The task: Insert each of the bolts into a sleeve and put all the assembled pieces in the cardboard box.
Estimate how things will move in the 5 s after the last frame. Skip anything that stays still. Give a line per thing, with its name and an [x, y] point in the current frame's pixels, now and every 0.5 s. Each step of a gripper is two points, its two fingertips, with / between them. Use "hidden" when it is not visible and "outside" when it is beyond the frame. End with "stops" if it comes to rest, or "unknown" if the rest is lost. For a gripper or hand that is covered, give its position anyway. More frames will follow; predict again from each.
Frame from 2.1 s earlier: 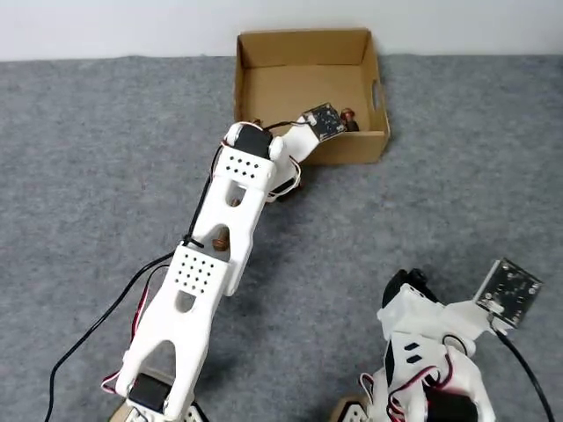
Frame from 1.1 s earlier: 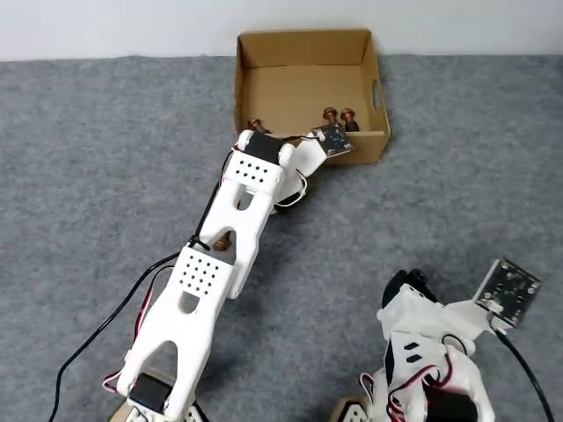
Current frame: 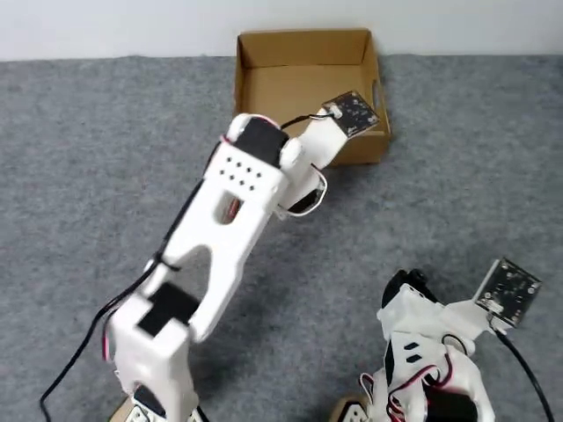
copper bolt: hidden [266, 201] [236, 275] [231, 270] [228, 266] [228, 266] [228, 266] [229, 266] hidden hidden [217, 246]
black sleeve: [416, 279] [417, 288] [384, 280] [368, 282] [357, 283] [368, 281] [374, 279] [374, 279] [374, 279] [370, 278] [344, 286]
left gripper: [283, 177]/[289, 186] [263, 195]/[269, 206] [230, 240]/[250, 251] [219, 245]/[232, 262] [210, 249]/[217, 272] [211, 249]/[212, 281] [220, 251]/[219, 281] [233, 258]/[231, 276] [239, 261]/[237, 273] [228, 262]/[233, 272] [213, 242]/[227, 249]
right gripper: [402, 272]/[422, 283] [403, 280]/[423, 292] [370, 277]/[392, 282] [354, 281]/[377, 284] [343, 283]/[366, 285] [354, 279]/[377, 283] [359, 276]/[383, 282] [359, 276]/[383, 282] [359, 276]/[383, 282] [355, 277]/[379, 279] [331, 287]/[354, 283]

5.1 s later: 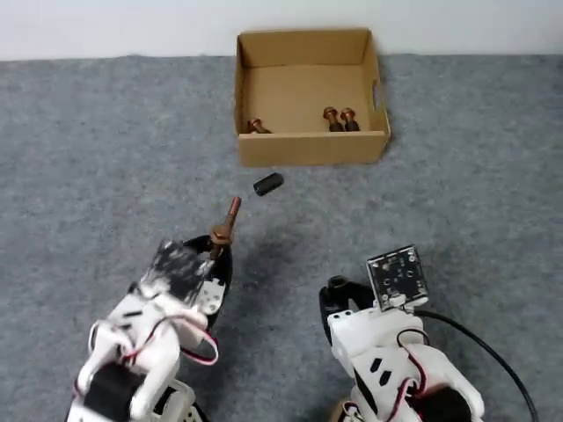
copper bolt: [217, 246] [232, 248] [246, 250] [257, 255] [261, 267] [266, 278] [315, 255] [345, 228] [331, 134] [322, 78] [313, 118]
black sleeve: [338, 288] [314, 286] [290, 284] [274, 284] [271, 285] [269, 287] [314, 259] [344, 230] [330, 137] [324, 68] hidden
left gripper: [209, 237]/[226, 244] [221, 239]/[239, 242] [232, 241]/[252, 241] [240, 245]/[262, 247] [240, 254]/[269, 265] [241, 263]/[276, 283] [216, 258]/[242, 269] [170, 244]/[177, 245] [167, 254]/[174, 254] [166, 255]/[173, 255] [160, 255]/[167, 255]
right gripper: [325, 289]/[347, 284] [301, 289]/[322, 279] [278, 288]/[297, 274] [263, 287]/[281, 270] [262, 287]/[279, 268] [260, 286]/[277, 266] [302, 256]/[326, 245] [330, 222]/[356, 224] [315, 130]/[341, 132] [309, 72]/[332, 74] [302, 120]/[321, 119]

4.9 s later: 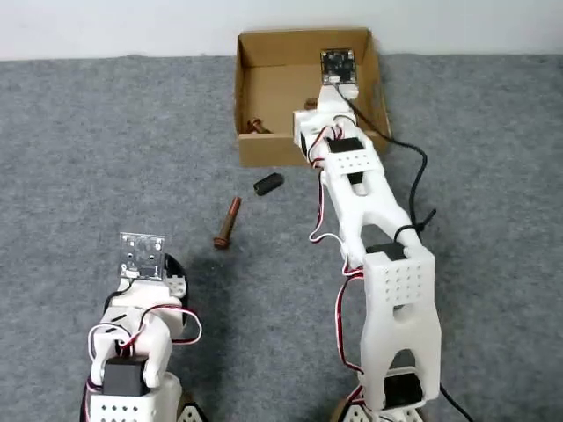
black sleeve: [268, 184] [268, 184] [268, 184] [268, 184] hidden hidden hidden hidden [371, 242] [373, 247] [375, 251]
left gripper: [160, 255]/[167, 255] [161, 256]/[168, 256] [162, 256]/[169, 256] [163, 257]/[170, 257] [163, 257]/[170, 257] [163, 257]/[170, 257] [163, 257]/[170, 257] [168, 255]/[175, 255] [165, 259]/[172, 260] [185, 243]/[193, 245] [212, 220]/[225, 223]
right gripper: [305, 116]/[324, 115] [291, 137]/[309, 132] [276, 157]/[294, 150] [261, 178]/[279, 167] [261, 186]/[279, 175] [268, 199]/[282, 188] [283, 218]/[297, 211] [319, 235]/[337, 231] [348, 242]/[372, 248] [358, 248]/[382, 257] [361, 252]/[385, 260]

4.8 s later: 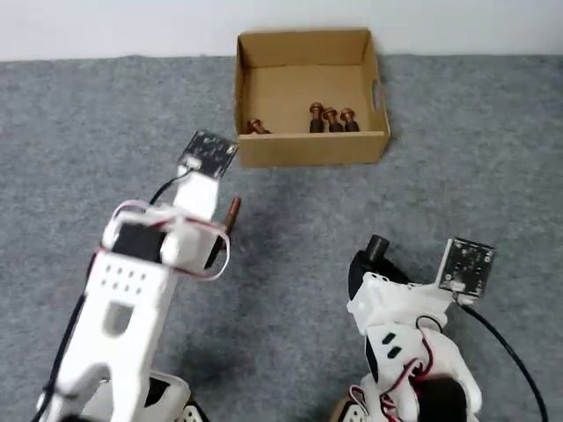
copper bolt: [228, 223] [228, 223] [228, 224] [225, 220] [214, 204] [194, 238] [190, 242] [200, 254] [209, 266] stops
left gripper: [203, 229]/[212, 232] [214, 218]/[230, 223] [213, 224]/[232, 232] [215, 229]/[228, 234] [205, 214]/[219, 216] [191, 253]/[207, 245] [197, 249]/[204, 242] [192, 241]/[193, 252] [186, 233]/[182, 262] [202, 247]/[195, 273] [219, 260]/[214, 279]

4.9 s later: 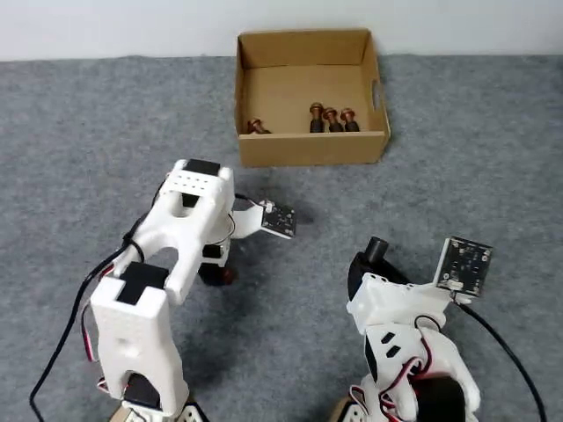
copper bolt: [209, 266] hidden hidden [208, 223] [214, 214] [243, 229] [256, 251] [288, 249] [320, 246] [353, 231] [366, 184]
black sleeve: [375, 252] [375, 252] [358, 255] [334, 257] [285, 267] [274, 265] [269, 263] [295, 257] [320, 251] [352, 235] [365, 187]
left gripper: [217, 261]/[212, 282] [226, 253]/[222, 265] [208, 244]/[214, 252] [200, 222]/[216, 226] [195, 204]/[215, 200] [223, 219]/[244, 214] [236, 244]/[258, 239] [210, 238]/[226, 236] [185, 232]/[195, 233] [179, 243]/[186, 244] [184, 261]/[191, 262]
right gripper: [360, 254]/[384, 262] [360, 254]/[384, 262] [344, 258]/[368, 264] [321, 263]/[344, 261] [275, 276]/[295, 264] [266, 274]/[282, 258] [262, 274]/[277, 252] [287, 263]/[305, 247] [311, 251]/[334, 241] [339, 232]/[364, 229] [350, 184]/[376, 186]

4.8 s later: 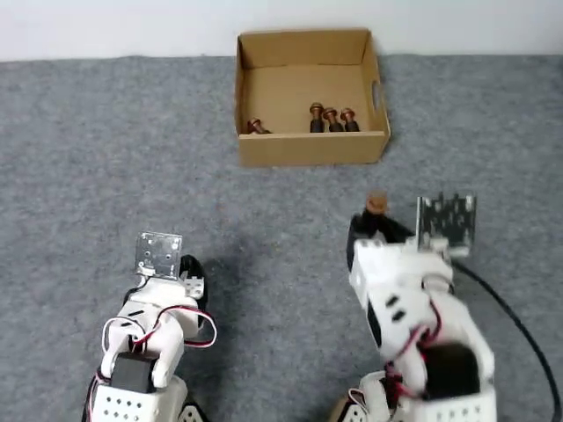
copper bolt: [374, 217] [354, 134] [334, 69] [312, 91] [291, 124] hidden hidden [289, 125] stops
black sleeve: [373, 221] [353, 136] [334, 70] [322, 73] hidden hidden hidden [286, 120] stops
left gripper: [184, 256]/[191, 257] [184, 269]/[191, 269] [185, 279]/[192, 280] stops
right gripper: [357, 217]/[384, 219] [339, 134]/[364, 136] [320, 69]/[345, 71] [301, 91]/[322, 89] [281, 125]/[299, 118] [280, 118]/[303, 110] [326, 129]/[351, 125] [361, 165]/[384, 163] [363, 226]/[377, 224] [366, 279]/[373, 277] [372, 299]/[379, 296]

